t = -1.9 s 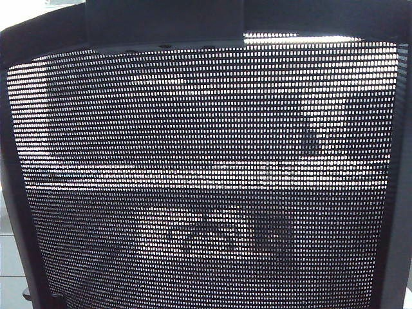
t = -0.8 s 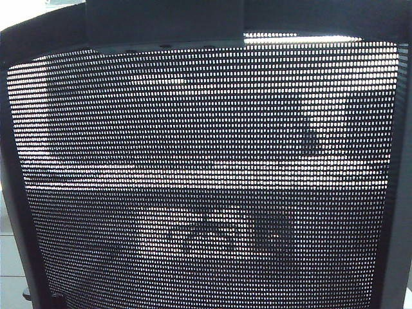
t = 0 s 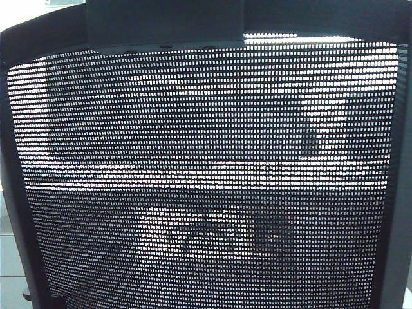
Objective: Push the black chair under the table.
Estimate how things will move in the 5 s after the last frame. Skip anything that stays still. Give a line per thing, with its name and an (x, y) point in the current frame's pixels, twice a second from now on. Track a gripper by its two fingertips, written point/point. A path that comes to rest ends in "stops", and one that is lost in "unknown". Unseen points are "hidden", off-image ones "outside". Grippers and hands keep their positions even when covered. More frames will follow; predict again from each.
black mesh office chair: (206, 174) (206, 174) (206, 174) (206, 174) (205, 174) (207, 174) (207, 174) (202, 174) (198, 175) stops
robot's left gripper: outside outside outside (5, 53)/(5, 53) (5, 55)/(5, 55) (10, 66)/(10, 66) (20, 73)/(20, 73) (23, 77)/(23, 77) (24, 76)/(24, 76) (37, 84)/(37, 84) (50, 90)/(50, 90)
robot's right gripper: outside outside outside (343, 16)/(343, 16) (339, 69)/(339, 69) (334, 64)/(334, 64) (335, 67)/(335, 67) (330, 69)/(330, 69) (313, 70)/(313, 70) (318, 77)/(318, 77) (310, 85)/(310, 85)

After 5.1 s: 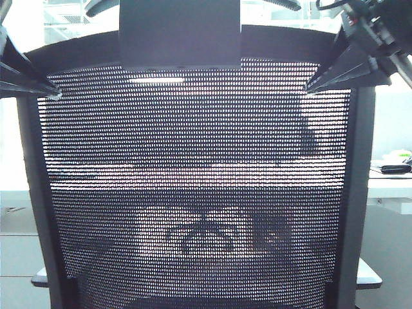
black mesh office chair: (196, 178) (195, 179) (192, 180) (191, 181) (188, 181) (187, 182) (187, 182) (184, 183) (186, 183) (190, 183) (194, 183)
robot's left gripper: (54, 91)/(54, 91) (62, 96)/(62, 96) (68, 99)/(68, 99) (77, 104)/(77, 104) (80, 101)/(80, 101) (91, 109)/(91, 109) (94, 110)/(94, 110) (99, 106)/(99, 106) (106, 113)/(106, 113) (112, 114)/(112, 114) (120, 114)/(120, 114)
robot's right gripper: (307, 87)/(307, 87) (301, 91)/(301, 91) (289, 97)/(289, 97) (281, 103)/(281, 103) (270, 110)/(270, 110) (265, 105)/(265, 105) (263, 107)/(263, 107) (258, 109)/(258, 109) (253, 111)/(253, 111) (257, 113)/(257, 113) (257, 115)/(257, 115)

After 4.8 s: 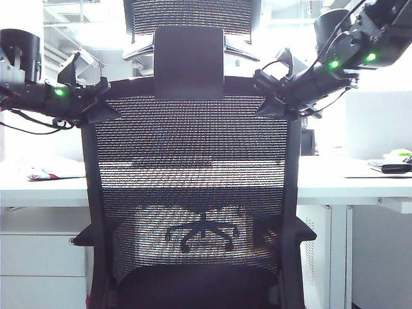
robot's left gripper: (118, 115)/(118, 115) (122, 116)/(122, 116) (131, 118)/(131, 118) (133, 119)/(133, 119) (139, 118)/(139, 118) (136, 98)/(136, 98) (132, 76)/(132, 76) (112, 37)/(112, 37) outside outside outside
robot's right gripper: (258, 114)/(258, 114) (257, 115)/(257, 115) (257, 115)/(257, 115) (257, 116)/(257, 116) (254, 114)/(254, 114) (253, 102)/(253, 102) (258, 71)/(258, 71) (255, 22)/(255, 22) outside outside outside

